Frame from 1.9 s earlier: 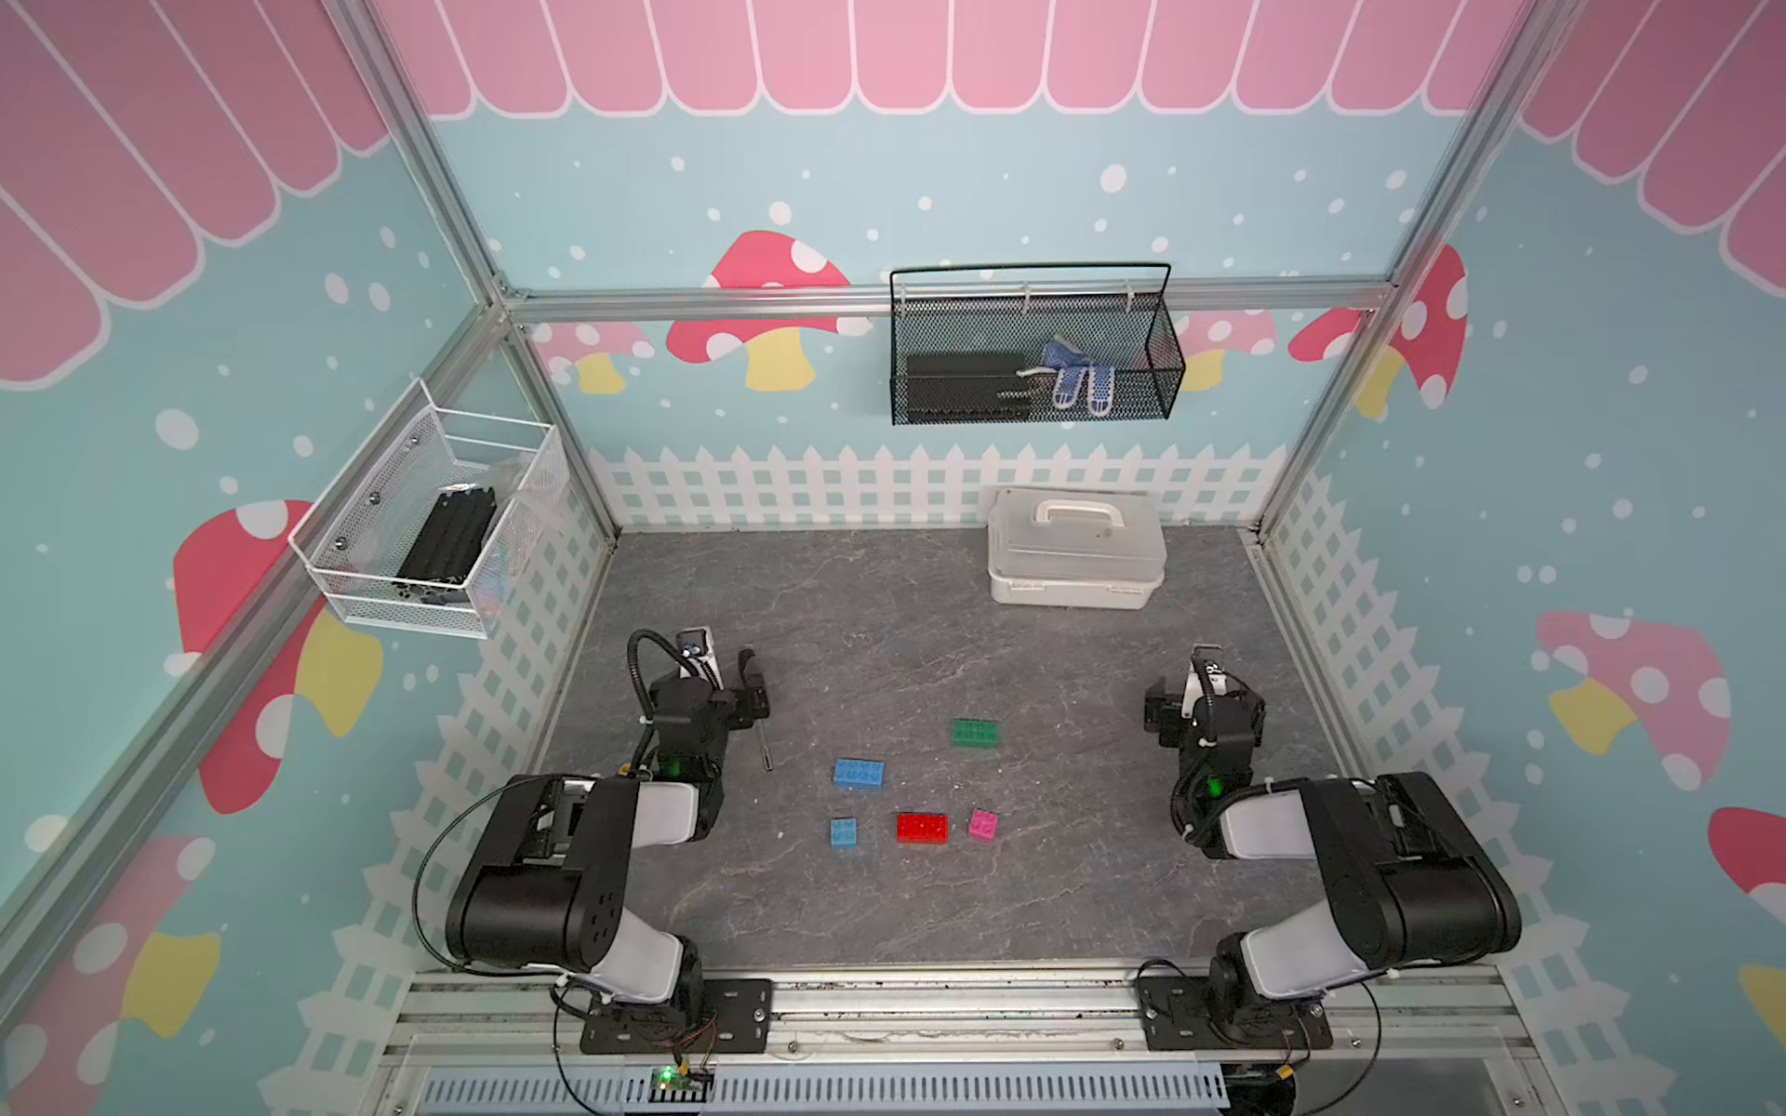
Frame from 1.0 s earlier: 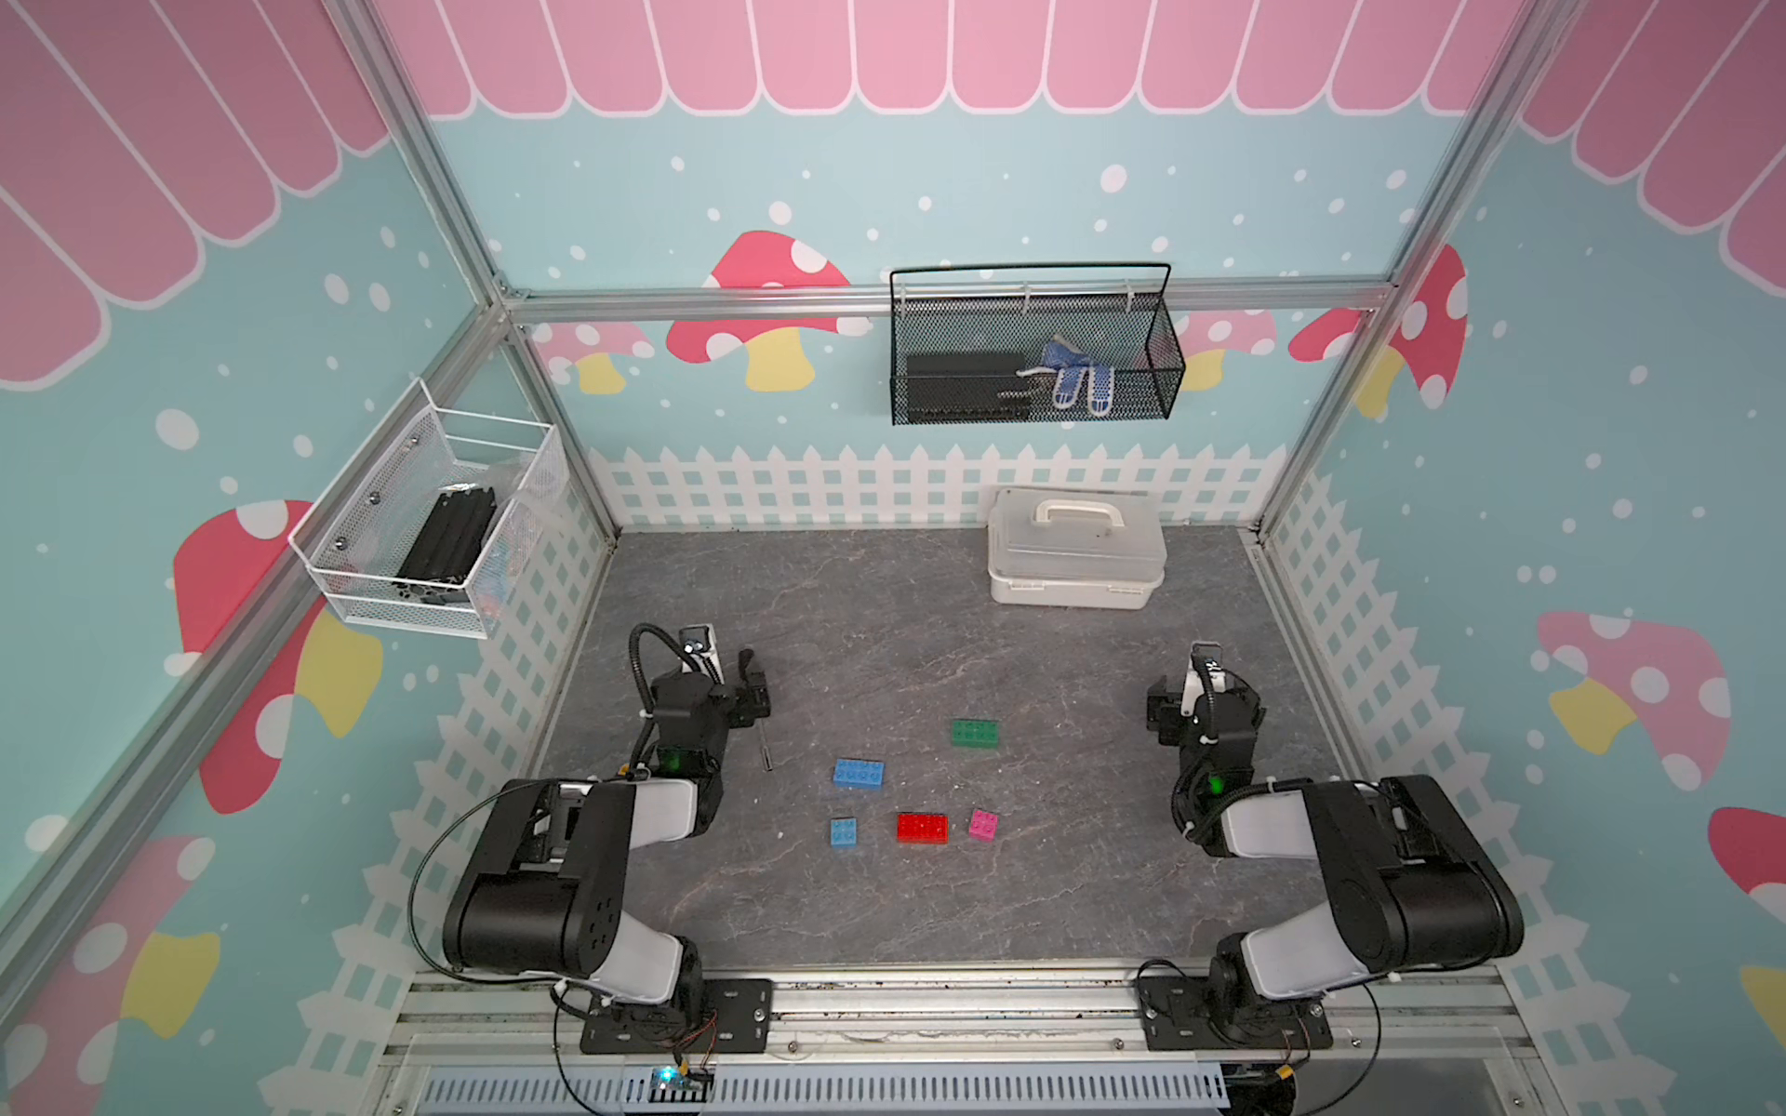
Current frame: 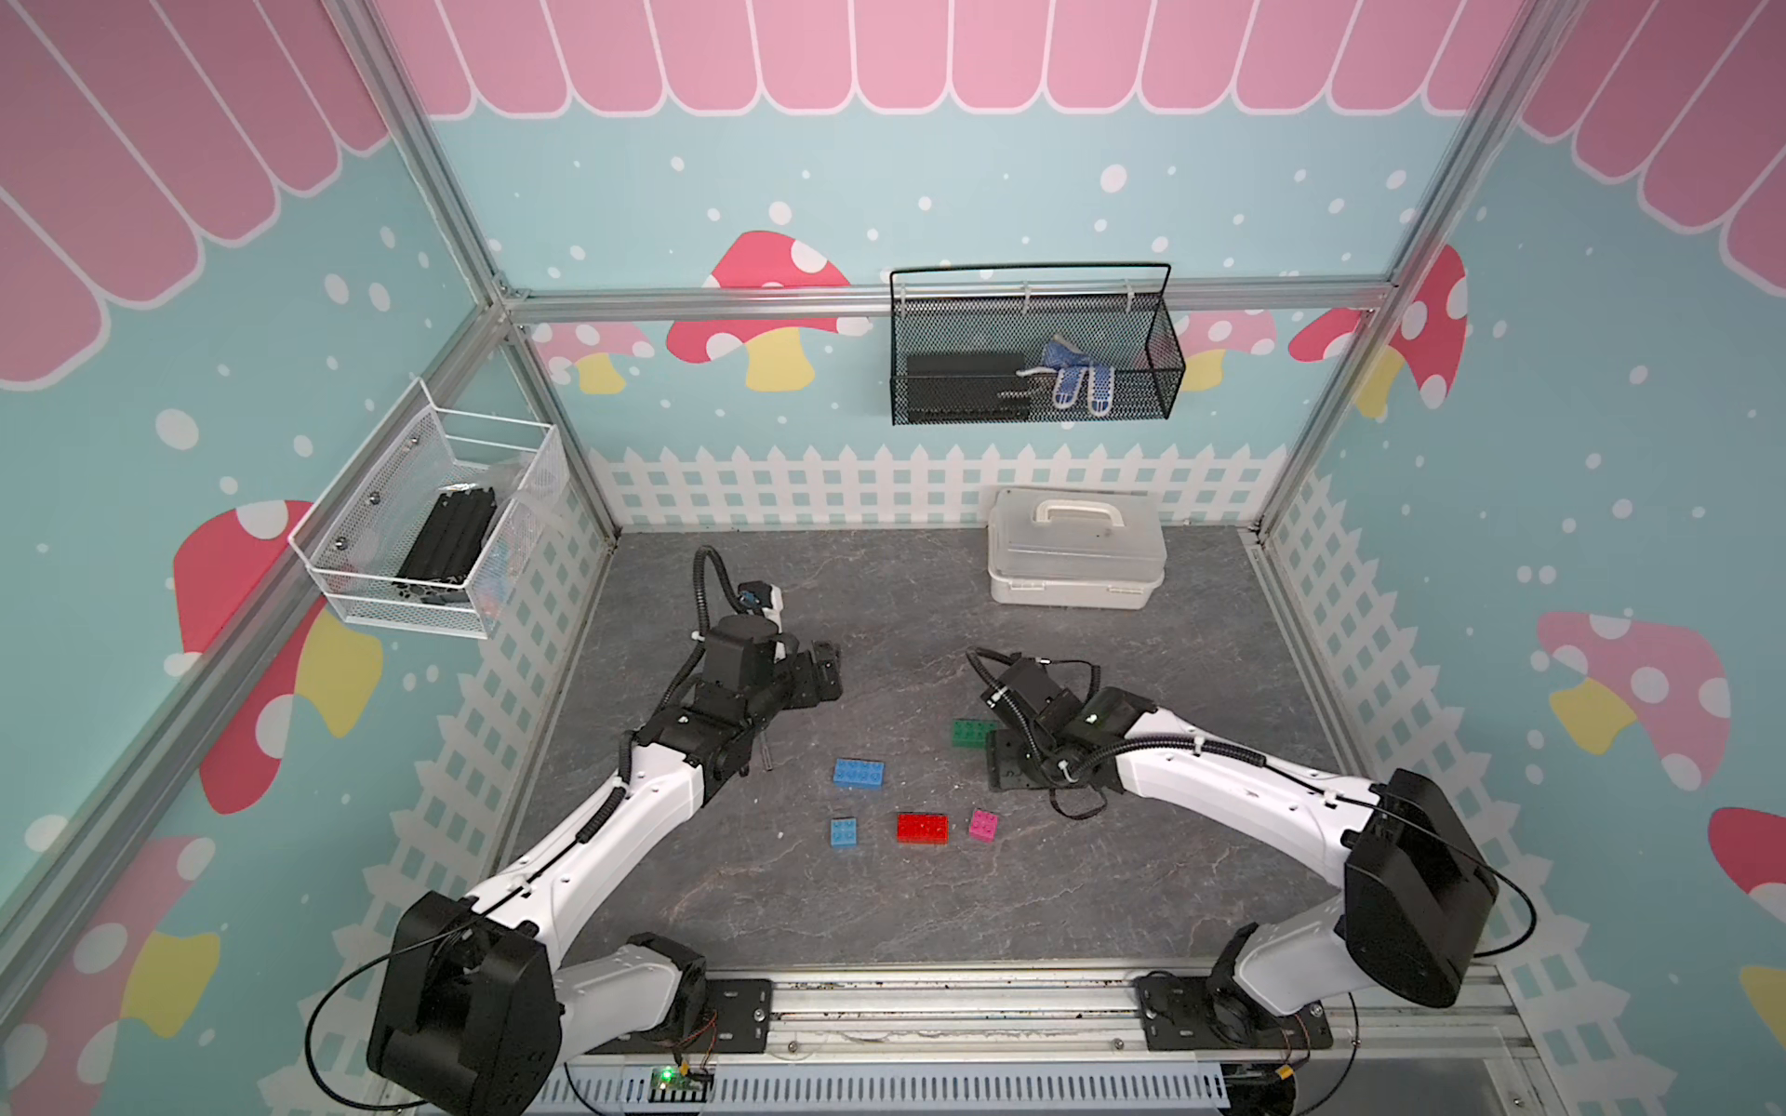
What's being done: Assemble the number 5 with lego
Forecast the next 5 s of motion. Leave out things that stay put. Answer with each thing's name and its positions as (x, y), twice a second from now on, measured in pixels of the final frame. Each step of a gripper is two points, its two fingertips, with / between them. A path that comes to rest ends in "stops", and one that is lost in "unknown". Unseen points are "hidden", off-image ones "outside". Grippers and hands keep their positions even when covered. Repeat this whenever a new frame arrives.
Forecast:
small pink brick: (982, 823) (982, 823) hidden hidden hidden hidden hidden hidden (988, 728) hidden hidden
left gripper: (837, 653)/(840, 692) (849, 670)/(849, 710) (853, 675)/(853, 716) (861, 683)/(863, 725) (867, 682)/(867, 724) (877, 690)/(877, 729) (894, 696)/(893, 735) (911, 700)/(909, 739) stops
right gripper: (994, 784)/(991, 739) (963, 827)/(987, 814) (966, 831)/(994, 823) (968, 832)/(994, 824) (971, 827)/(996, 819) (978, 786)/(1004, 778) (974, 738)/(999, 730) stops

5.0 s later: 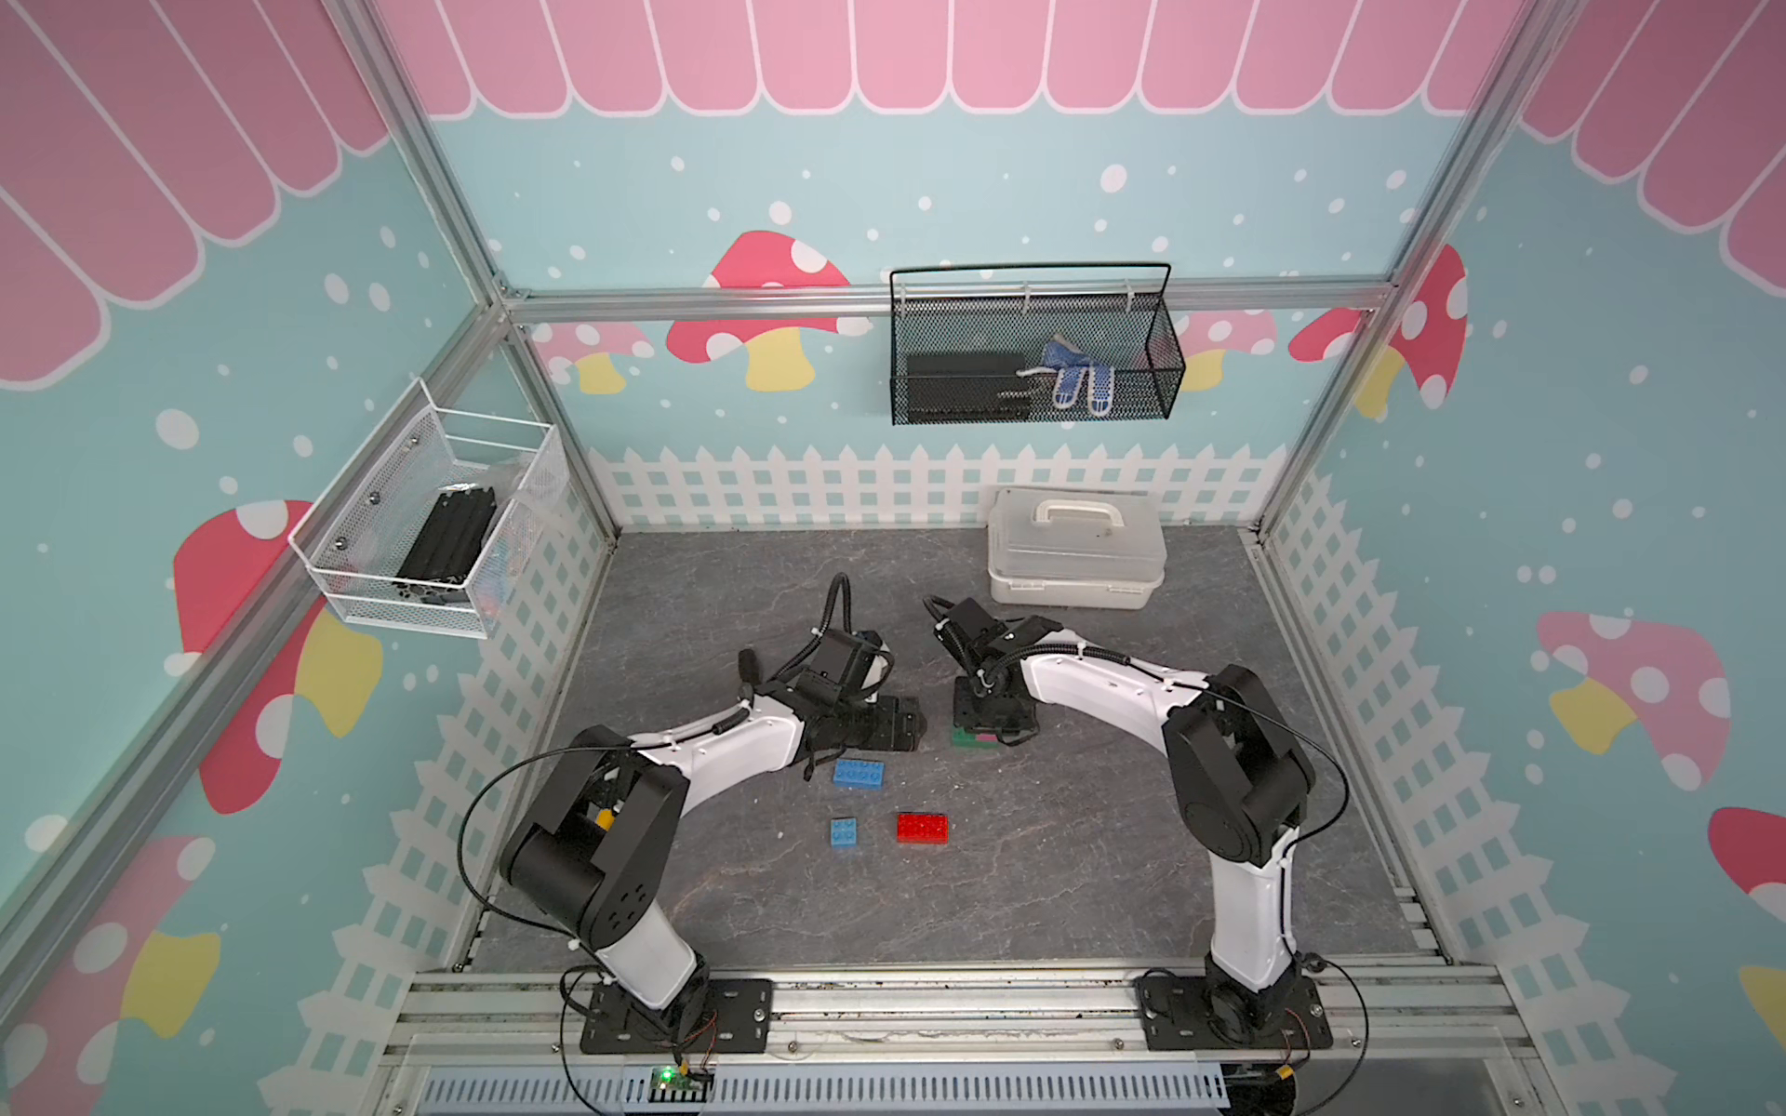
left gripper: (921, 706)/(918, 745) (921, 706)/(918, 745) (915, 705)/(913, 744) (901, 701)/(899, 742) (887, 698)/(885, 740) (858, 713)/(857, 755) (818, 724)/(824, 766) (812, 731)/(818, 773) (815, 745)/(820, 787) (818, 748)/(823, 790) (830, 748)/(834, 790)
right gripper: (971, 731)/(999, 725) (971, 731)/(999, 725) (966, 734)/(991, 724) (953, 740)/(972, 719) (940, 746)/(953, 715) (935, 812)/(920, 779) (935, 838)/(912, 806) (910, 837)/(901, 804) (901, 843)/(899, 812) (912, 845)/(912, 817) (923, 818)/(923, 792)

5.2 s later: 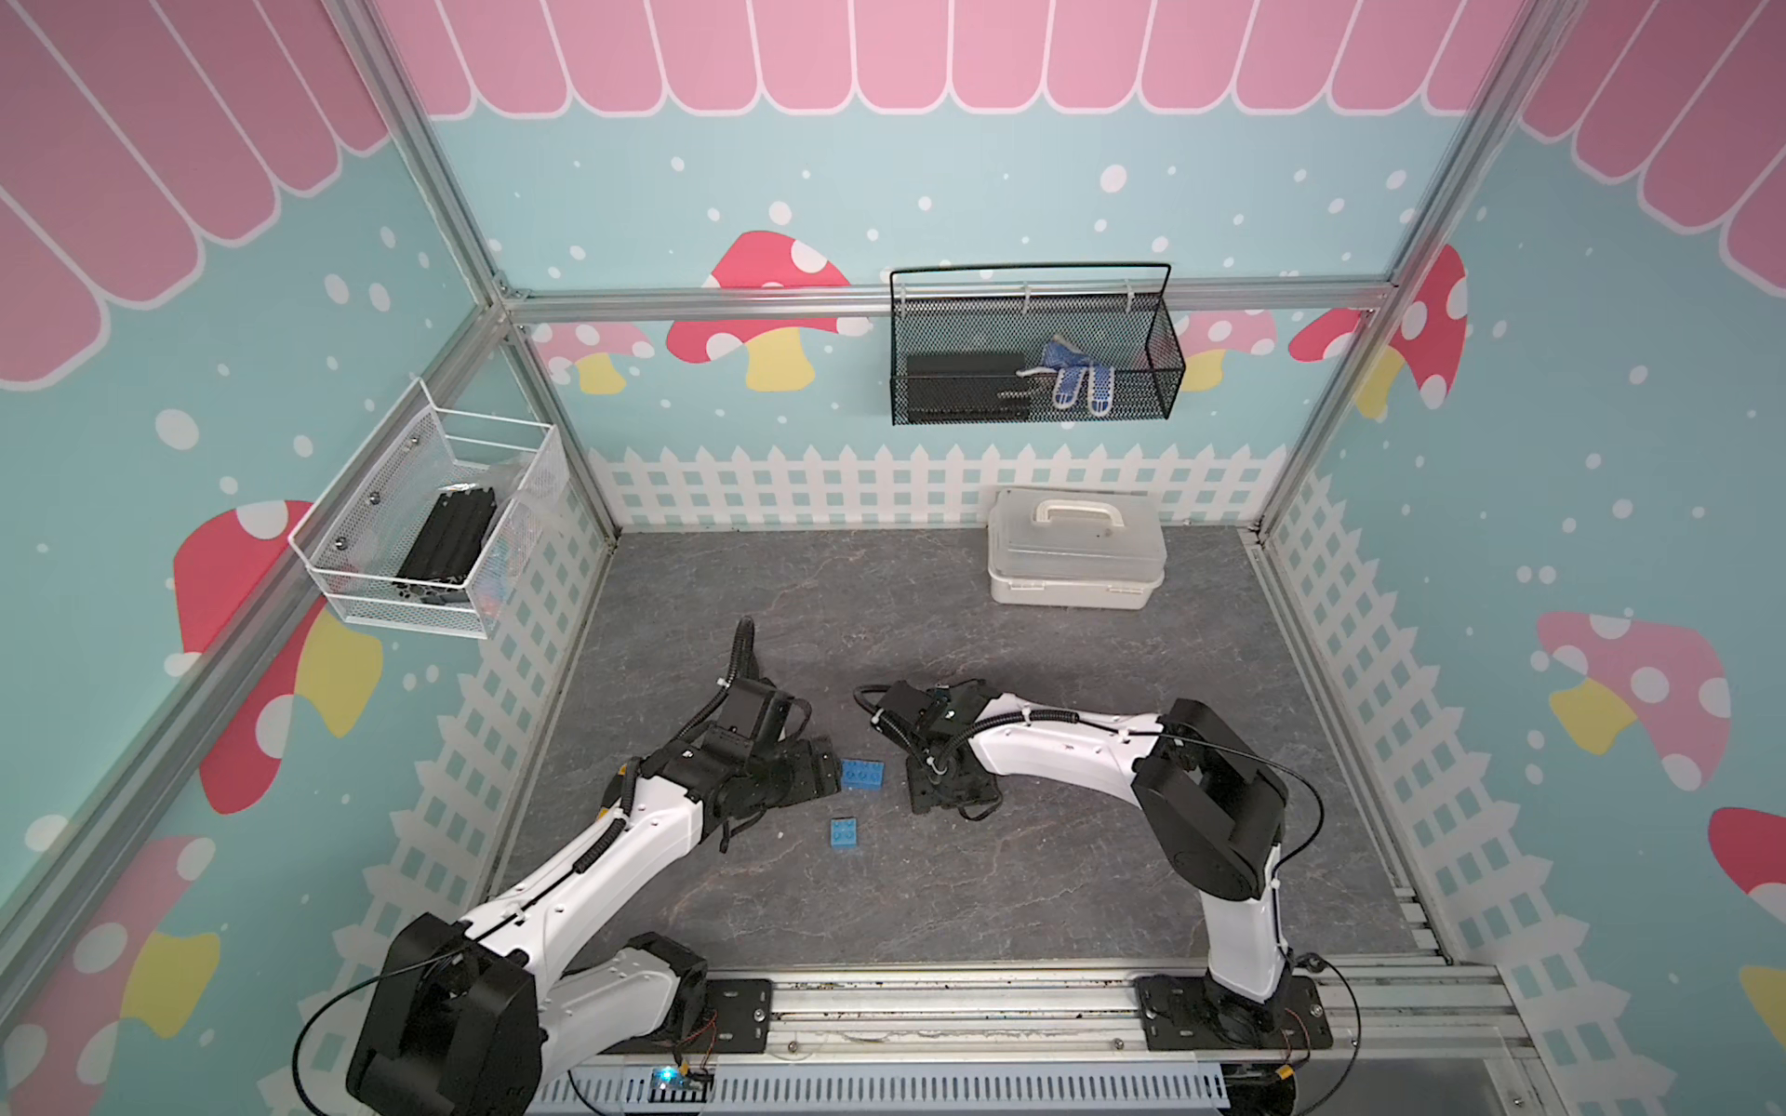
red brick: hidden hidden (1016, 804) (1018, 804) (1036, 796) (1093, 772) (1097, 770) (1100, 771) (1106, 772) (1106, 754) hidden
left gripper: (834, 748)/(837, 790) (850, 737)/(853, 782) (862, 731)/(864, 776) (894, 713)/(894, 755) (919, 701)/(915, 740) (923, 706)/(915, 745) (918, 710)/(912, 749) (917, 711)/(912, 751) (916, 711)/(910, 751) (928, 724)/(920, 761) (950, 727)/(942, 760)
right gripper: (927, 809)/(927, 784) (994, 825)/(992, 797) (994, 813)/(991, 782) (996, 812)/(993, 781) (1003, 801)/(1000, 773) (997, 777)/(991, 744) (1058, 777)/(1038, 742) (1094, 782)/(1069, 750) (1101, 784)/(1075, 755) (1100, 766)/(1075, 738) (1090, 735)/(1065, 708)

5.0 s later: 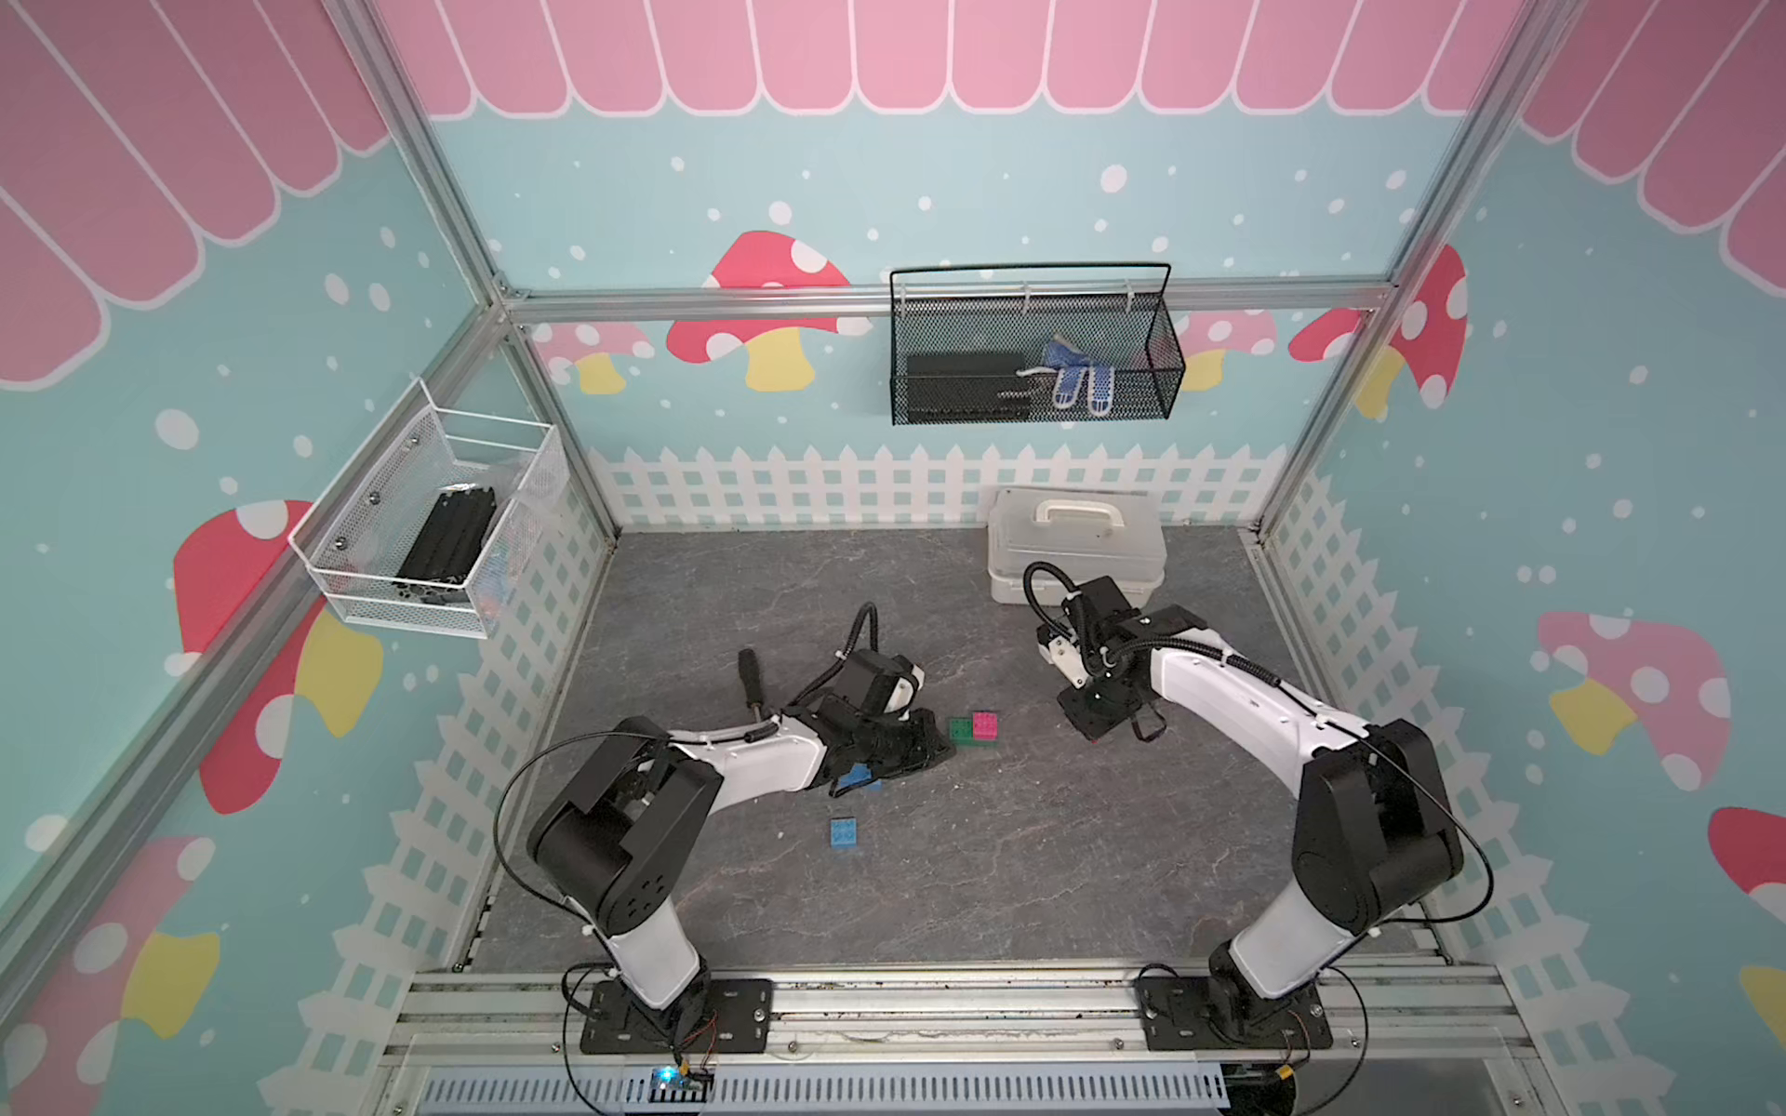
red brick: hidden hidden hidden hidden (1025, 705) (990, 714) stops
right gripper: (1091, 737)/(1066, 709) (1077, 720)/(1052, 692) (1063, 723)/(1038, 695) (1046, 720)/(1021, 692) (1018, 715)/(993, 687) (981, 720)/(956, 695) stops

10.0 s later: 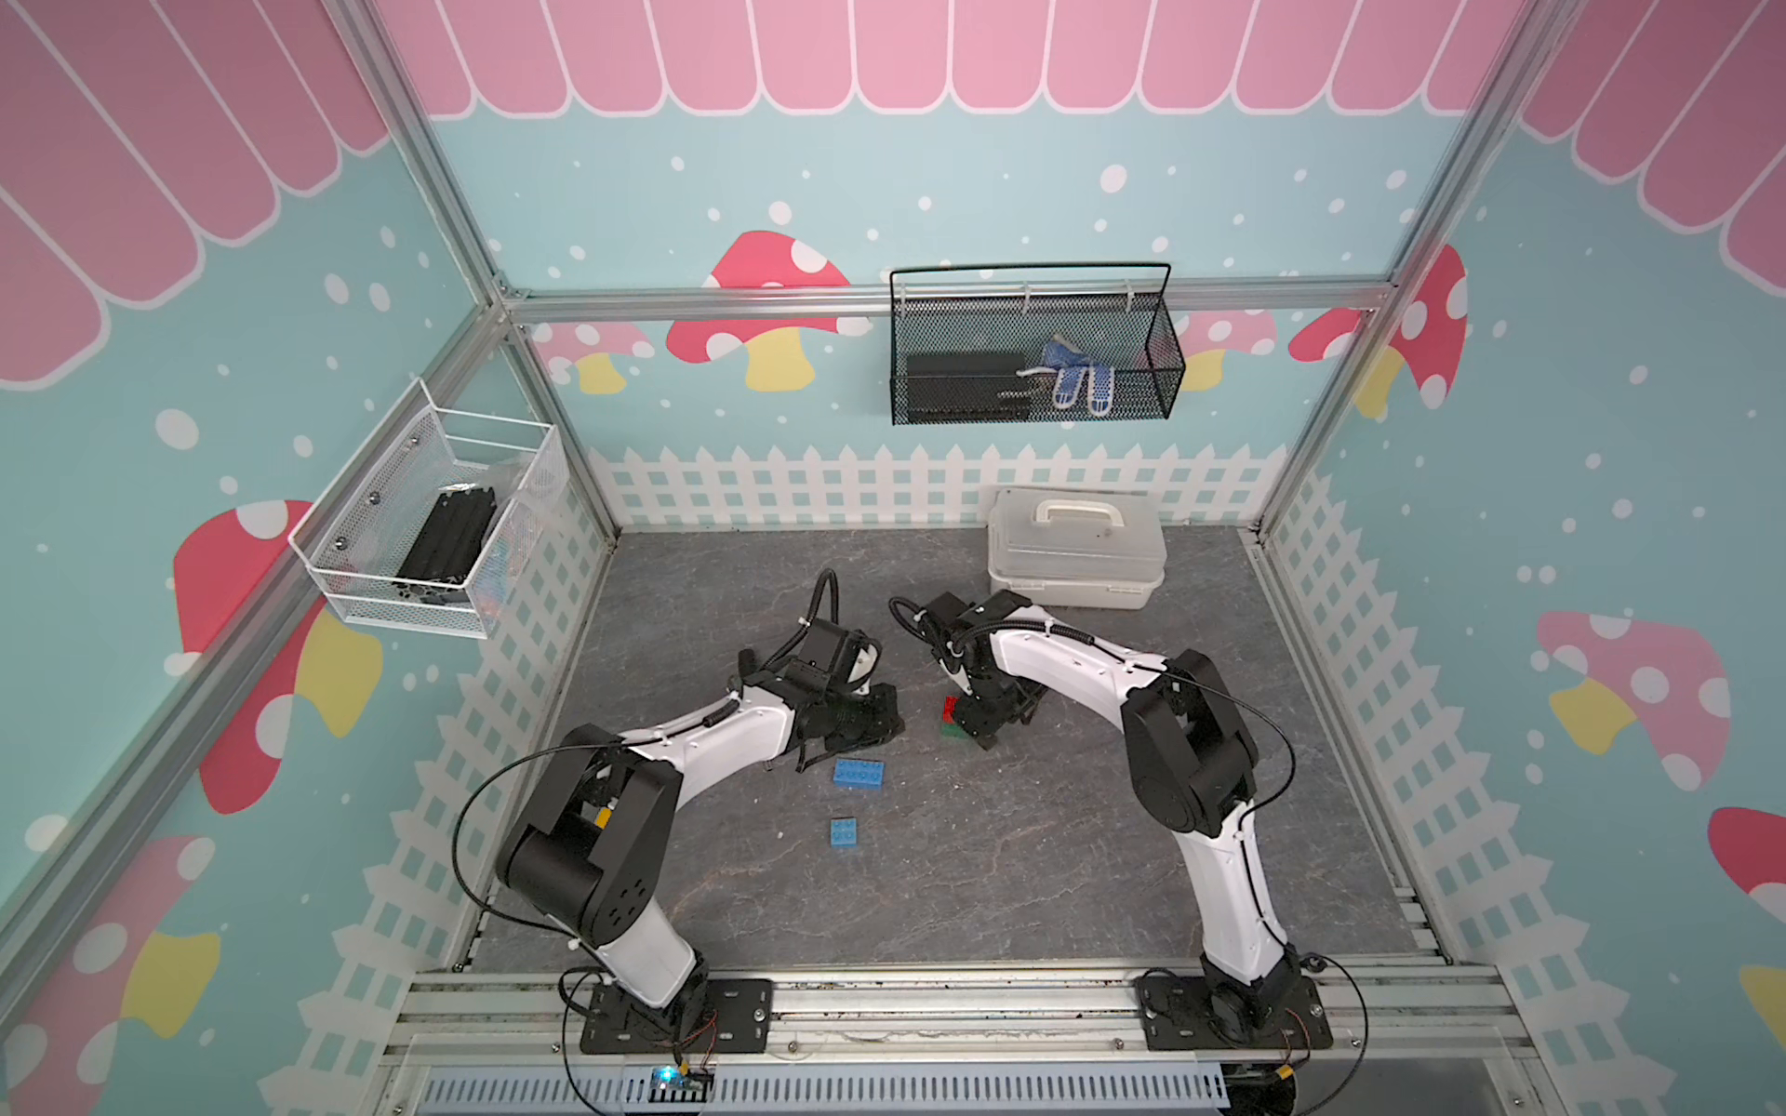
left gripper: (901, 703)/(899, 737) (887, 714)/(885, 745) (868, 748)/(860, 776) (865, 792)/(860, 817) (863, 814)/(857, 839) (865, 820)/(860, 845) (871, 811)/(865, 836) (919, 714)/(913, 739) (970, 660)/(964, 688) (986, 663)/(978, 688) (988, 664)/(979, 689)
right gripper: (982, 745)/(957, 720) (996, 748)/(971, 720) (1007, 759)/(985, 725) (1030, 752)/(1015, 718) (1030, 746)/(1016, 712) (1029, 745)/(1015, 712) (1022, 746)/(1008, 716) (1026, 724)/(1009, 702) (1010, 711)/(998, 691) stops

